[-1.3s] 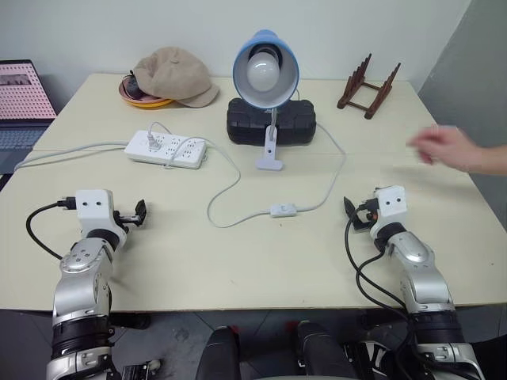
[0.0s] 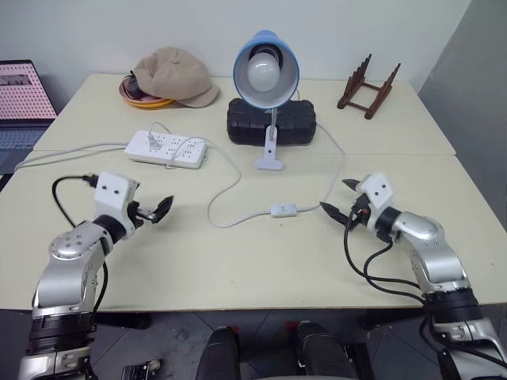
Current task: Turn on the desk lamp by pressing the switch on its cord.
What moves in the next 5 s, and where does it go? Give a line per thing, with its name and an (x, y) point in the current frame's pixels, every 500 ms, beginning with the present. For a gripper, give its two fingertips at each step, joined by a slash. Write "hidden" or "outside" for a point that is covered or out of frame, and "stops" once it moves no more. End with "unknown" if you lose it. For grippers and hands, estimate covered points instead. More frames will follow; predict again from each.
white inline cord switch: (283, 211) (283, 211) (282, 210) (279, 197) (272, 181) (266, 185) (264, 185) (264, 186) (268, 184) (274, 189) (277, 197)
left gripper: (173, 196)/(140, 184) (224, 218)/(206, 188) (240, 229)/(228, 194) (248, 225)/(234, 200) (263, 203)/(249, 198) (269, 184)/(261, 185) (269, 184)/(263, 186) (265, 183)/(260, 185) (248, 196)/(235, 192) (223, 204)/(200, 187) (199, 202)/(176, 178)
right gripper: (319, 202)/(341, 180) (295, 223)/(301, 193) (287, 222)/(288, 200) (283, 204)/(284, 191) (275, 190)/(279, 177) (268, 196)/(273, 181) (266, 196)/(271, 181) (266, 197)/(271, 182) (270, 193)/(275, 180) (282, 199)/(286, 182) (297, 210)/(301, 181)

